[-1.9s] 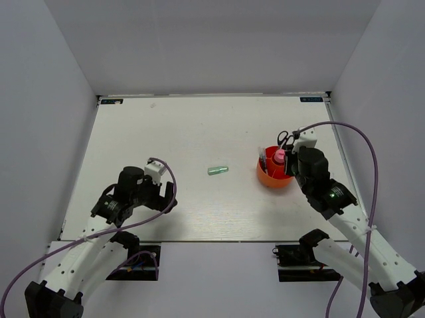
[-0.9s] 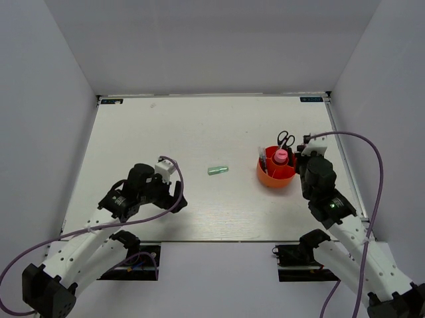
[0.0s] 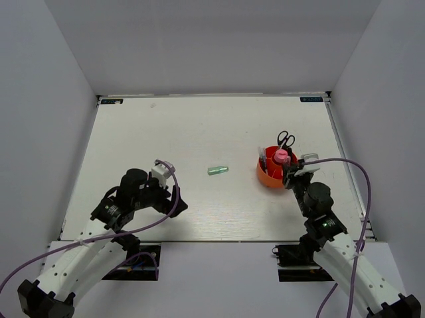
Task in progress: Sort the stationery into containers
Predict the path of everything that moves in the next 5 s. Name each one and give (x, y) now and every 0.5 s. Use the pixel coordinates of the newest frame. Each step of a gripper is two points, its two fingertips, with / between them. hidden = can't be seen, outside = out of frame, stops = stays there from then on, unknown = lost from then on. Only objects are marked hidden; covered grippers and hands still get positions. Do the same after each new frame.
robot's left gripper: (172, 195)/(187, 205) (173, 196)/(188, 207) (174, 197)/(188, 208) (183, 194)/(196, 203) (203, 175)/(214, 187) (207, 166)/(217, 180) (211, 163)/(220, 176) (210, 155)/(220, 171) (217, 158)/(224, 172) (216, 163)/(222, 174) (219, 170)/(221, 174)
robot's right gripper: (284, 163)/(289, 162) (284, 165)/(289, 165) (285, 165)/(293, 164) (289, 165)/(290, 165) (282, 169)/(296, 164) (283, 186)/(299, 179) (287, 195)/(289, 194) stops

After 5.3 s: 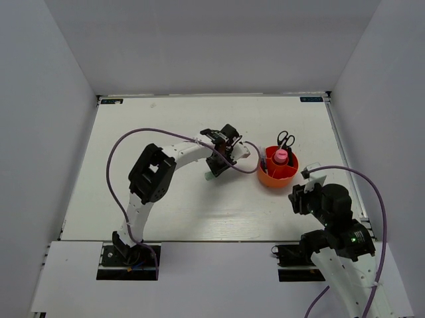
translucent green tube: (214, 173) (241, 172) (270, 170) (278, 166) (286, 163) (290, 163) (290, 162) (289, 163) (288, 169) (286, 177) (286, 177)
robot's left gripper: (215, 171)/(217, 176) (244, 169)/(247, 173) (271, 170)/(274, 174) (285, 163)/(289, 168) (290, 162)/(294, 166) (289, 162)/(293, 166) (289, 161)/(293, 166) (287, 163)/(291, 167) (284, 161)/(292, 169) (278, 181)/(282, 188) (240, 178)/(241, 179)
robot's right gripper: (290, 195)/(299, 192) (307, 188)/(309, 188) (297, 186)/(304, 186) (303, 184)/(310, 184) (303, 188)/(310, 189) (304, 188)/(311, 188) (304, 188)/(311, 188) (304, 187)/(311, 187) (304, 187)/(311, 187) (304, 187)/(312, 187) (294, 190)/(310, 188)

